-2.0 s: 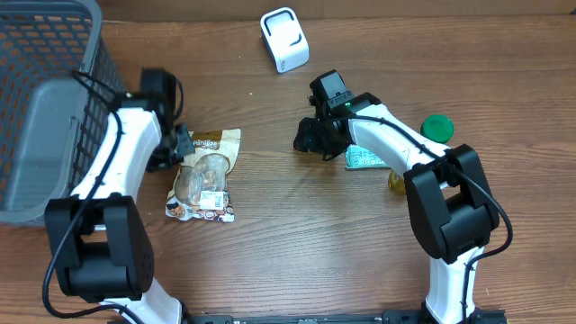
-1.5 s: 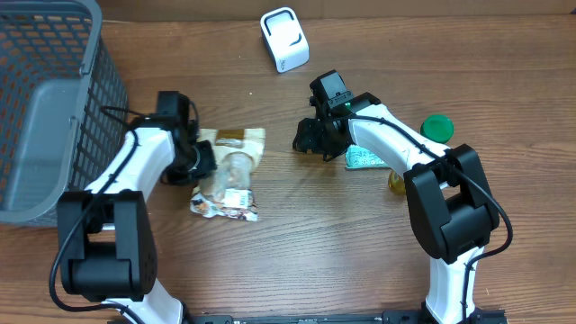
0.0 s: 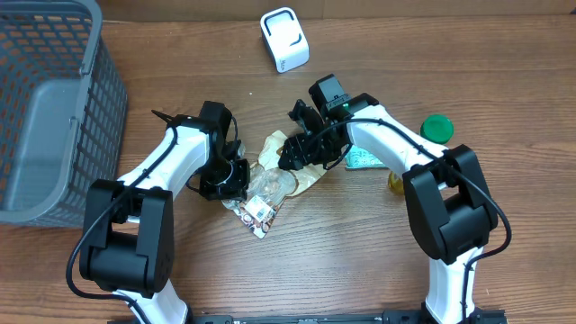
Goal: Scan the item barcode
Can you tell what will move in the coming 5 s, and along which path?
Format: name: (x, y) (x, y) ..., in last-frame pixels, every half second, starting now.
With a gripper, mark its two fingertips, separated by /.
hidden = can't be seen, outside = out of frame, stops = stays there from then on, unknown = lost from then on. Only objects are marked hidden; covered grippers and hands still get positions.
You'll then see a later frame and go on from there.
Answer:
beige and brown snack pouch: (273, 182) (268, 186) (263, 187) (260, 187) (258, 187) (257, 187) (256, 189) (256, 189) (256, 189) (255, 168) (256, 102)
robot's left gripper: (243, 198)/(243, 198) (243, 198)/(243, 198) (242, 198)/(242, 198) (241, 198)/(241, 198) (241, 198)/(241, 198) (235, 195)/(235, 195) (209, 140)/(210, 140) (174, 140)/(216, 135) stops
robot's right gripper: (282, 167)/(304, 161) (275, 181)/(295, 174) (267, 186)/(283, 182) (258, 181)/(282, 175) (262, 177)/(279, 174) (268, 178)/(268, 178) (270, 181)/(270, 181) (271, 180)/(271, 180) (270, 181)/(273, 181) (269, 175)/(269, 175) (263, 93)/(263, 93)

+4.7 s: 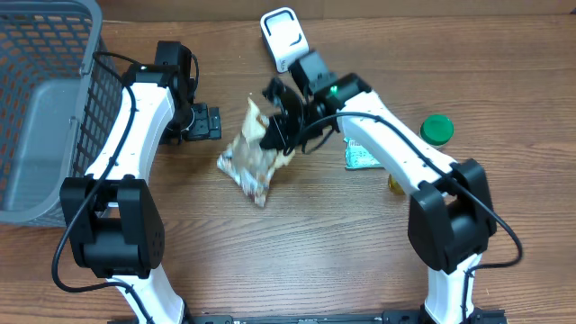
beige and brown snack pouch: (255, 154) (256, 79) hidden (266, 24) (265, 29) (265, 29) (271, 27) (293, 84) (305, 122) (310, 144) (312, 150)
robot's right gripper: (264, 148)/(264, 148) (271, 74)/(271, 74) (276, 26)/(276, 26) (274, 16)/(274, 16) (273, 27)/(273, 27) (271, 36)/(271, 36) (276, 36)/(276, 36) (297, 71)/(297, 71) (311, 122)/(311, 122) (315, 124)/(330, 121) (317, 115)/(357, 105)

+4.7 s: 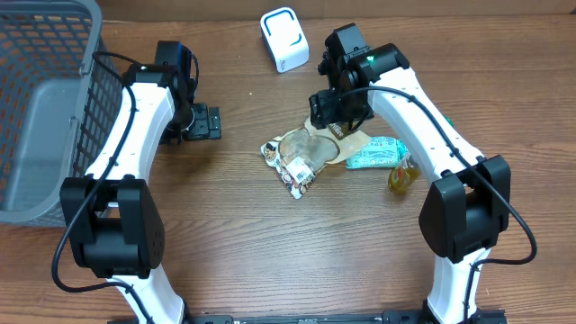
robot's left gripper: (171, 140)/(214, 135) (171, 140)/(214, 135) (171, 140)/(214, 135) (170, 139)/(212, 134) (169, 141)/(211, 136) (188, 149)/(226, 144) (190, 176)/(228, 172) (183, 202)/(221, 197) (175, 218)/(214, 211) (166, 203)/(208, 198) (158, 192)/(203, 190)
robot's right gripper: (316, 123)/(348, 115) (314, 107)/(355, 97) stops

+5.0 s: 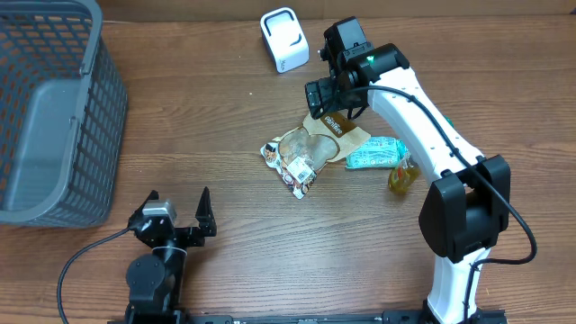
robot's right gripper: (314, 107)/(354, 96) (314, 107)/(354, 96) (314, 106)/(354, 96) (314, 107)/(354, 96) (314, 106)/(354, 96) (314, 107)/(354, 96) (314, 107)/(354, 96) (314, 107)/(354, 96) (316, 105)/(357, 95) (334, 95)/(383, 82) (357, 131)/(409, 115)

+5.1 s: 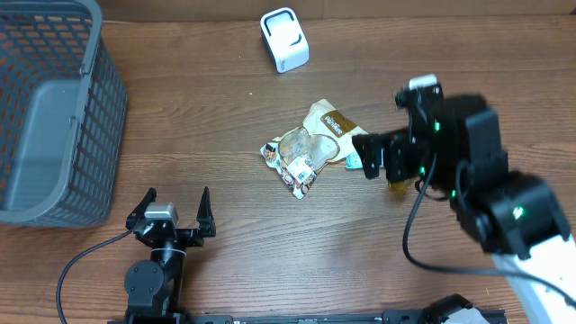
robot's right gripper: (358, 141)/(408, 125) (368, 166)/(417, 148) (392, 176)/(440, 163) (395, 193)/(442, 180) (406, 184)/(458, 166) (396, 185)/(444, 170) (396, 188)/(442, 177) stops

